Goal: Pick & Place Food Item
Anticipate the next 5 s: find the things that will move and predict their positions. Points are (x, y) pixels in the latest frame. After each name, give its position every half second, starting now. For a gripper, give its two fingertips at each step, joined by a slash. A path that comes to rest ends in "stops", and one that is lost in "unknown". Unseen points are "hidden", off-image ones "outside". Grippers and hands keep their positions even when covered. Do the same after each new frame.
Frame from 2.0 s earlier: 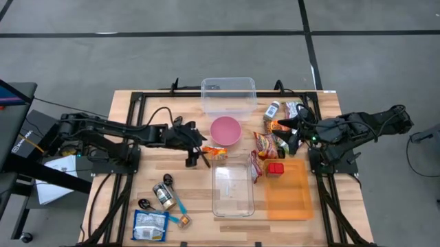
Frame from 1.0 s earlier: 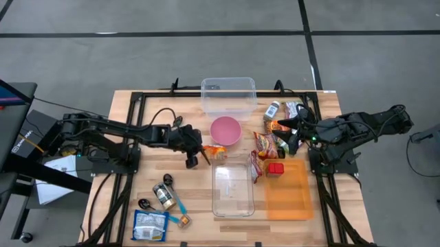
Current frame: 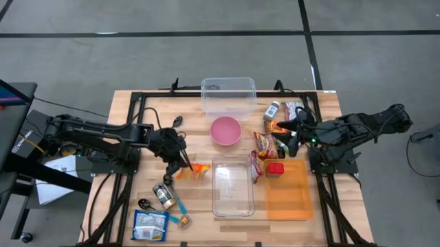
orange chip bag: (192, 172) (195, 167) (195, 157) (195, 150) (195, 150) (195, 150) (195, 150) (195, 150) (195, 150) (197, 138) (210, 111)
robot's left gripper: (187, 166)/(187, 166) (184, 158)/(184, 158) (179, 143)/(182, 145) (190, 143)/(193, 152) (192, 147)/(194, 154) (192, 148)/(193, 153) (192, 148)/(193, 153) (193, 150)/(194, 152) (194, 151)/(194, 151) (196, 138)/(196, 138) (210, 112)/(210, 112)

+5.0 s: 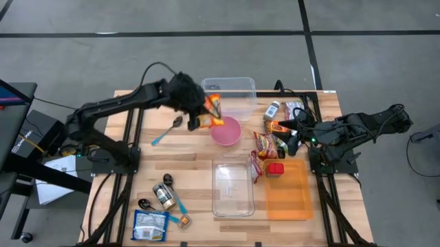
orange chip bag: (210, 111) (214, 103) (218, 95) (220, 93) (219, 97) (219, 98) (219, 101) stops
robot's left gripper: (210, 112)/(210, 112) (221, 89)/(221, 89) (220, 90)/(220, 90) (218, 95)/(218, 95) (217, 99)/(217, 99) (216, 96)/(216, 98) (219, 87)/(219, 92) (202, 85)/(202, 91) (185, 111)/(186, 117) stops
robot's right gripper: (273, 132)/(278, 124) (273, 129)/(279, 121) (273, 124)/(280, 117) (273, 121)/(280, 115) (274, 120)/(280, 114) stops

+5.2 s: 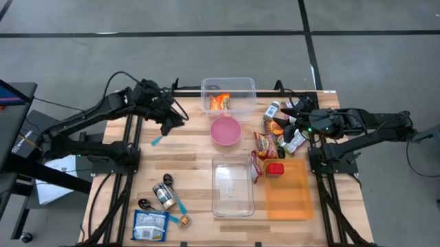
metal spoon with blue handle: (167, 131) hidden (167, 131) (167, 131) (167, 131) (167, 131) (169, 133) (170, 134) (176, 141) (184, 153) (193, 164)
robot's left gripper: (182, 120)/(184, 125) (170, 149)/(175, 151) (172, 148)/(177, 150) (167, 137)/(171, 139) (165, 127)/(169, 130) (167, 131)/(171, 135) (169, 133)/(170, 134) (171, 132)/(171, 133) (176, 141)/(176, 141) (193, 154)/(194, 155) (195, 171)/(195, 171)

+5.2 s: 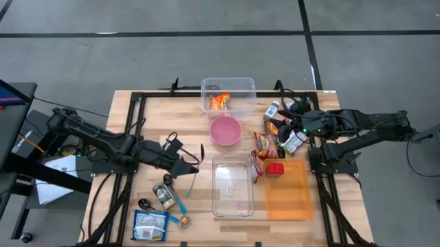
metal spoon with blue handle: (197, 169) (213, 177) (226, 180) (233, 181) (236, 183) (232, 186) (231, 187) (231, 188) (231, 189) (234, 193) (234, 193)
robot's left gripper: (199, 171)/(199, 171) (215, 179)/(215, 179) (231, 182)/(231, 182) (235, 180)/(236, 180) (240, 184)/(240, 184) (234, 186)/(234, 186) (232, 186)/(233, 186) (232, 186)/(233, 186) (232, 186)/(234, 187) (235, 186)/(237, 187) (248, 200)/(248, 202)
robot's right gripper: (270, 120)/(277, 112) (269, 130)/(275, 121) (270, 133)/(275, 124) stops

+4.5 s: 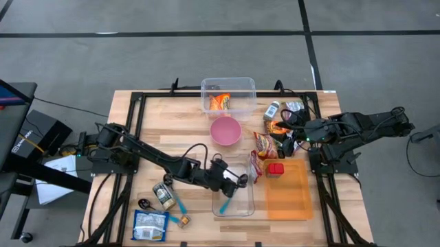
gold drink can: (164, 196) (164, 196) (164, 196) (164, 196) (164, 196) (164, 196) (164, 196) (164, 196) (166, 195) (177, 189) (188, 183)
robot's left gripper: (235, 186)/(237, 187) (248, 200)/(248, 202) (250, 169)/(248, 172) (214, 127)/(215, 131) (194, 154)/(191, 168) (167, 176)/(158, 189) (161, 186)/(152, 197) (165, 184)/(156, 196) (165, 183)/(155, 197) (165, 186)/(159, 198) (170, 183)/(167, 196)
robot's right gripper: (270, 135)/(275, 125) (270, 135)/(275, 126) (270, 135)/(275, 126) (270, 138)/(275, 128) (266, 128)/(271, 121) (257, 127)/(262, 120) (253, 138)/(257, 131) (254, 142)/(257, 135) stops

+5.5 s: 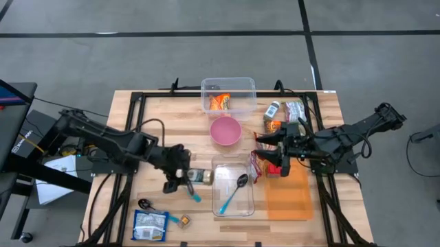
gold drink can: (199, 176) (216, 168) (221, 166) (223, 165) (227, 163) (228, 163) (227, 163) (226, 165) hidden hidden hidden
robot's left gripper: (191, 170)/(190, 183) (208, 162)/(207, 176) (210, 161)/(210, 175) (213, 161)/(212, 175) (219, 160)/(219, 174) (219, 160)/(220, 174) (219, 160)/(220, 174) (209, 159)/(209, 177) (199, 159)/(198, 176) stops
robot's right gripper: (255, 152)/(256, 141) (246, 162)/(248, 145) (233, 177)/(233, 156) (231, 173)/(232, 153) (231, 173)/(233, 153) (232, 172)/(233, 153) (232, 171)/(233, 156) (236, 171)/(237, 156) (262, 180)/(263, 166) (284, 190)/(287, 176) (305, 200)/(304, 185)

